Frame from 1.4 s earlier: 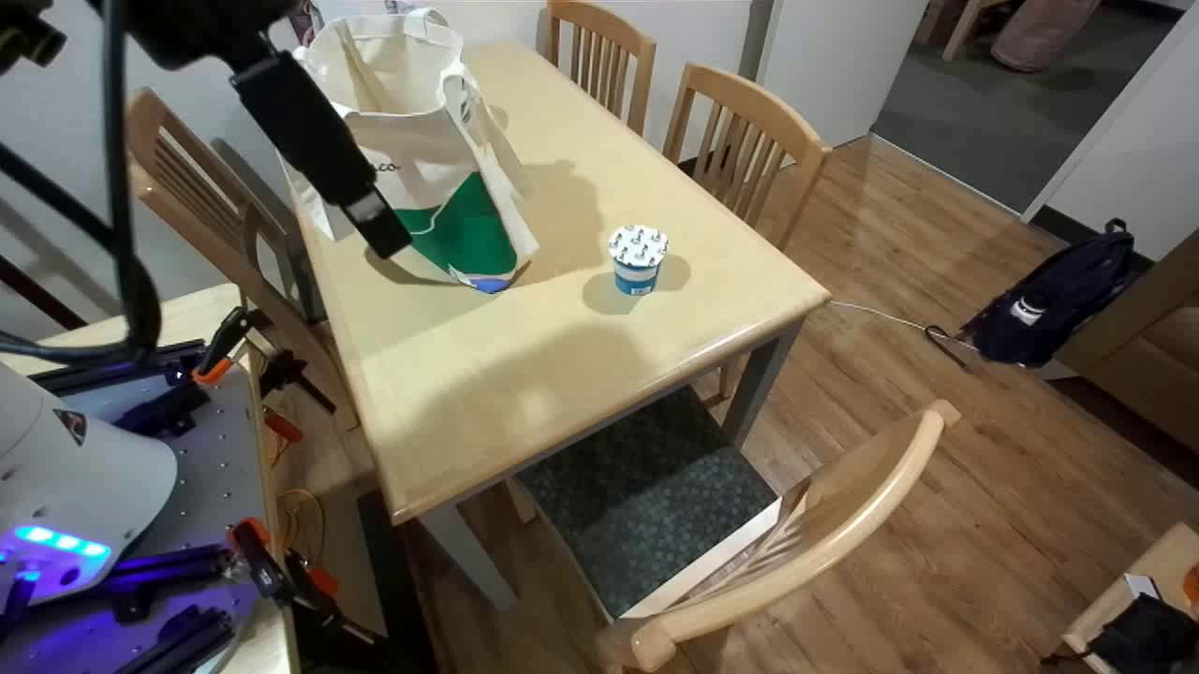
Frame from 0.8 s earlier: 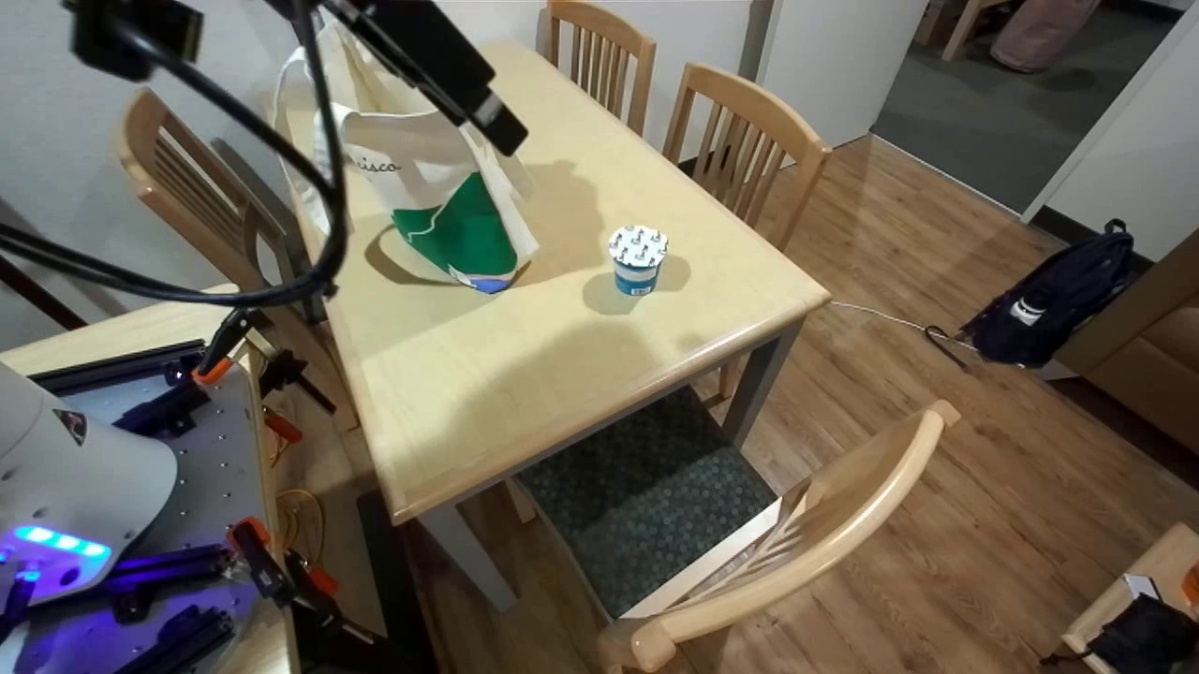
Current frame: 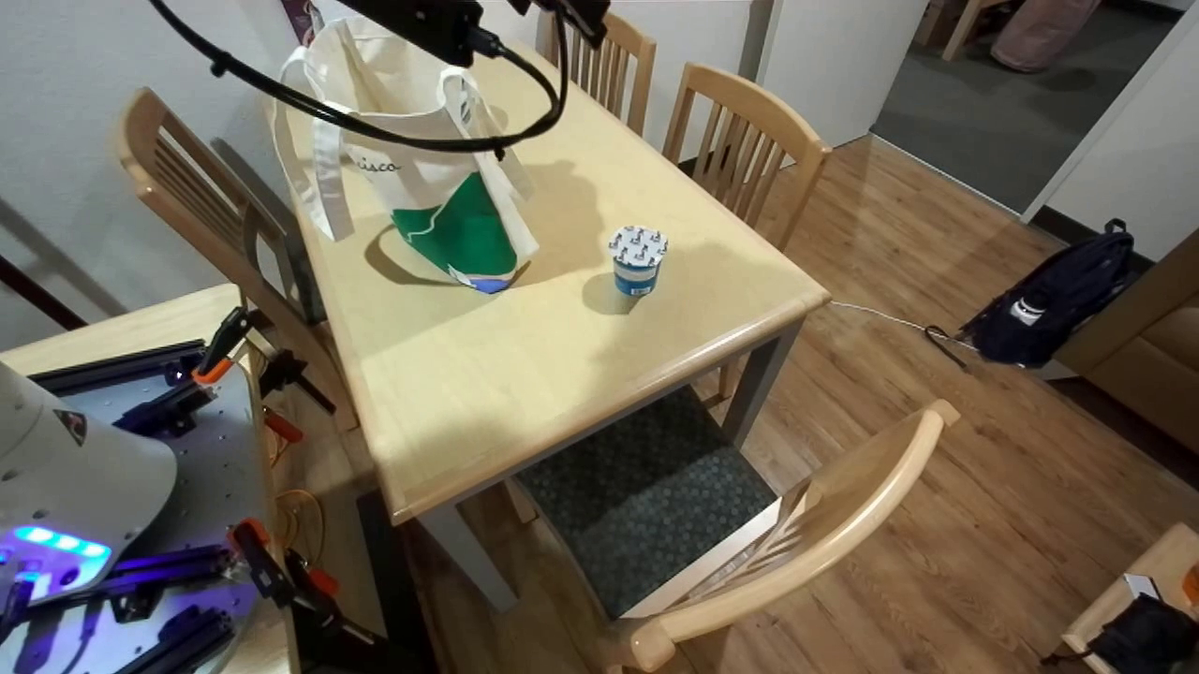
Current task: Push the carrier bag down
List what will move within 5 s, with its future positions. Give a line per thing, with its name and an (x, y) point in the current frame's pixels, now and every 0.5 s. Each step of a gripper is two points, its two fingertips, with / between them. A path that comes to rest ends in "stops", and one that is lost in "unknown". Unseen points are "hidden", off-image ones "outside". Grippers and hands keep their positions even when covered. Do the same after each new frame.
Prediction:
white and green canvas tote bag: (412, 154) (412, 154) (412, 154) (412, 154) (412, 154) (405, 156) (395, 159) (385, 163) (351, 211) (322, 264) (322, 262)
gripper: (595, 39)/(529, 7) (596, 53)/(528, 22) (600, 58)/(521, 26) (633, 81)/(546, 53) (670, 41)/(575, 18) (692, 41)/(599, 25) (563, 124)/(496, 113) (516, 173)/(455, 161) (463, 230)/(406, 224) (480, 251)/(425, 249) (488, 246)/(435, 244)

